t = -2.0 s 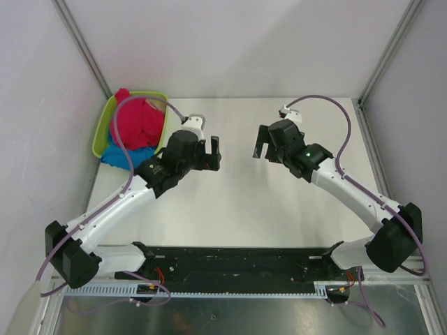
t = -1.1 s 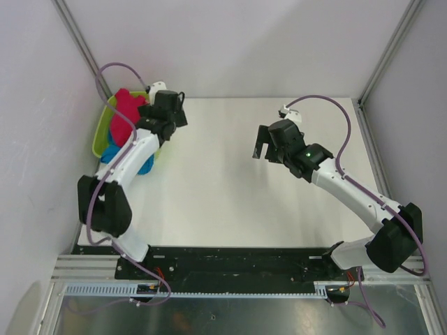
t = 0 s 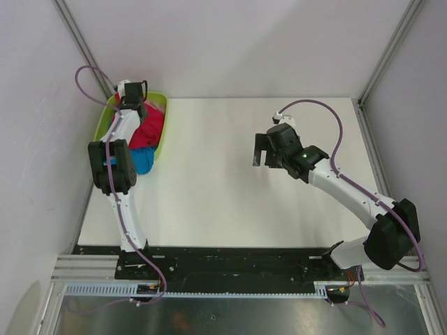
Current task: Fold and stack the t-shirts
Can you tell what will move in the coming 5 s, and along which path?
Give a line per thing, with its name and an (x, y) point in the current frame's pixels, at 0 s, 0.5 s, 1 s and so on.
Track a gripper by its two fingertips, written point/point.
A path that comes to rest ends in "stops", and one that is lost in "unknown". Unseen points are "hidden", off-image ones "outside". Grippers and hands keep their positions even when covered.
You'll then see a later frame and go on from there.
red t-shirt: (137, 122) (139, 115) (145, 108) (177, 97) (231, 138) (242, 174) (242, 174) (242, 174) (242, 174) (247, 172) (252, 170)
robot's left gripper: (136, 119)/(136, 119) (134, 99)/(134, 99) (152, 92)/(152, 92) (175, 68)/(175, 68) (225, 120)/(236, 122) (202, 154)/(222, 155) (182, 171)/(201, 168) (181, 174)/(200, 171) (181, 174)/(200, 171) (196, 180)/(212, 178) (211, 183)/(223, 181)
robot's right gripper: (256, 158)/(280, 159) (257, 158)/(281, 159) (258, 160)/(282, 160) (268, 150)/(292, 153) (280, 145)/(305, 150) (267, 167)/(290, 169) (230, 192)/(249, 190) (218, 186)/(237, 184) (233, 188)/(239, 188) (281, 156)/(281, 156) (305, 156)/(305, 156)

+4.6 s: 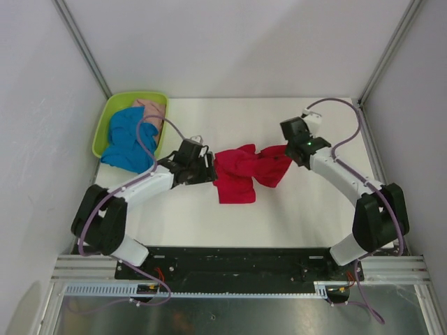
red t-shirt: (249, 171) (253, 170) (257, 170) (257, 170) (257, 170) (253, 170) (250, 171) (252, 168) (256, 163) (270, 164) (270, 166)
robot's left gripper: (201, 180)/(217, 178) (213, 183)/(224, 182) (218, 190)/(229, 190) (218, 193)/(226, 193) (216, 188)/(216, 188) (207, 180)/(207, 180) (206, 180)/(206, 180) (205, 179)/(205, 179) (192, 152)/(192, 152) (184, 128)/(184, 128) (203, 163)/(213, 162)
robot's right gripper: (295, 152)/(295, 152) (308, 157)/(308, 157) (311, 161)/(311, 161) (311, 159)/(311, 159) (306, 155)/(316, 160) (284, 138)/(299, 144) (260, 154)/(276, 157) (268, 160)/(268, 160) (314, 131)/(314, 131) (330, 116)/(330, 116) (323, 130)/(323, 130)

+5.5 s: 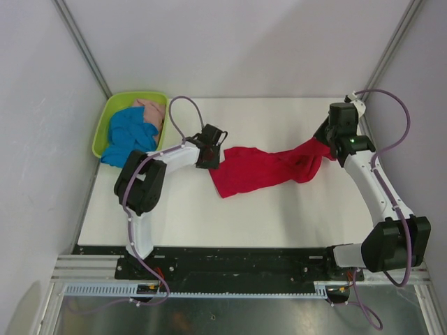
red t-shirt: (270, 167) (267, 166) (264, 166) (272, 141) (263, 130) (269, 66) (264, 118) (267, 129) stops
robot's left gripper: (206, 167)/(215, 167) (211, 166)/(215, 167) (205, 162)/(205, 162) (170, 119)/(170, 119) (173, 73)/(173, 73) (173, 16)/(173, 16) (182, 148)/(188, 145) (183, 161)/(193, 156) (190, 164)/(197, 161) (186, 165)/(193, 162) (190, 165)/(190, 165)
robot's right gripper: (320, 133)/(320, 133) (319, 134)/(319, 134) (321, 133)/(321, 133) (356, 120)/(356, 120) (353, 97)/(353, 97) (369, 41)/(369, 41) (320, 147)/(328, 158) (305, 157)/(317, 167) (286, 155)/(299, 161) (286, 154)/(299, 160) (287, 151)/(302, 157)

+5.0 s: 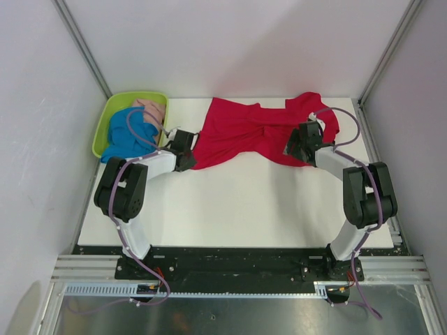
red t-shirt: (267, 130) (267, 131) (267, 136) (265, 141) (264, 145) (264, 145) (264, 145) (264, 145) (264, 146) (263, 151) (260, 161)
robot's left gripper: (190, 165)/(190, 165) (187, 166)/(187, 166) (181, 163)/(181, 163) (177, 175)/(177, 175) (179, 174)/(179, 174) (179, 174)/(179, 174) (180, 174)/(180, 174) (180, 174)/(180, 174) (180, 175)/(180, 175) (173, 179)/(173, 179) (167, 186)/(167, 186)
robot's right gripper: (287, 151)/(302, 157) (286, 162)/(296, 165) (310, 170)/(310, 170) (307, 171)/(319, 175) (288, 192)/(298, 195) (286, 202)/(293, 203) (291, 202)/(296, 203) (282, 199)/(292, 201) (290, 202)/(290, 202) (302, 221)/(302, 221) (307, 230)/(307, 230)

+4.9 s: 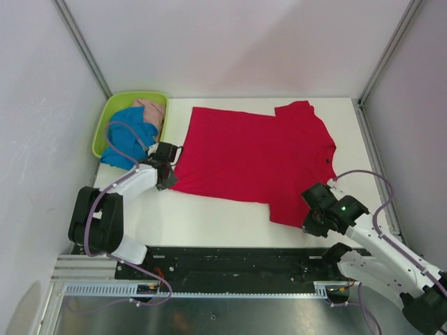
red t-shirt: (261, 161) (260, 161) (258, 158) (260, 153) (260, 152) stops
robot's left gripper: (167, 185)/(167, 185) (167, 182)/(167, 182) (173, 167)/(173, 167) (178, 158)/(178, 158) (179, 155)/(179, 155) (179, 153)/(179, 153) (178, 153)/(178, 153) (180, 150)/(180, 150) stops
robot's right gripper: (306, 230)/(306, 230) (311, 219)/(311, 219) (317, 192)/(317, 192) (319, 174)/(319, 174) (319, 168)/(319, 168) (322, 166)/(322, 166) (323, 167)/(323, 167) (323, 164)/(323, 164) (323, 161)/(323, 161) stops

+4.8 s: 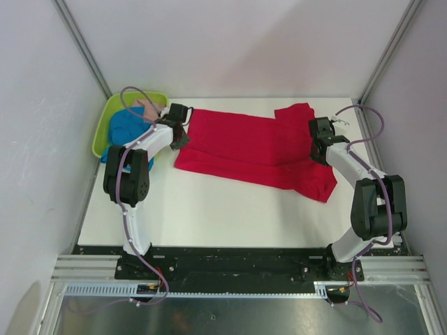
robot's left gripper: (180, 146)/(180, 146) (179, 146)/(179, 146) (174, 148)/(189, 142) (186, 147)/(192, 145) (192, 153)/(197, 151) (192, 153)/(197, 151) (189, 154)/(198, 150) (207, 159)/(219, 156) (212, 165)/(223, 161) stops
robot's right gripper: (323, 160)/(323, 160) (324, 160)/(324, 160) (316, 159)/(327, 164) (305, 157)/(311, 160) (298, 177)/(301, 178) (298, 171)/(301, 173) (289, 155)/(299, 160) (313, 158)/(323, 165) (318, 194)/(324, 199) (323, 195)/(325, 198) (331, 179)/(331, 179)

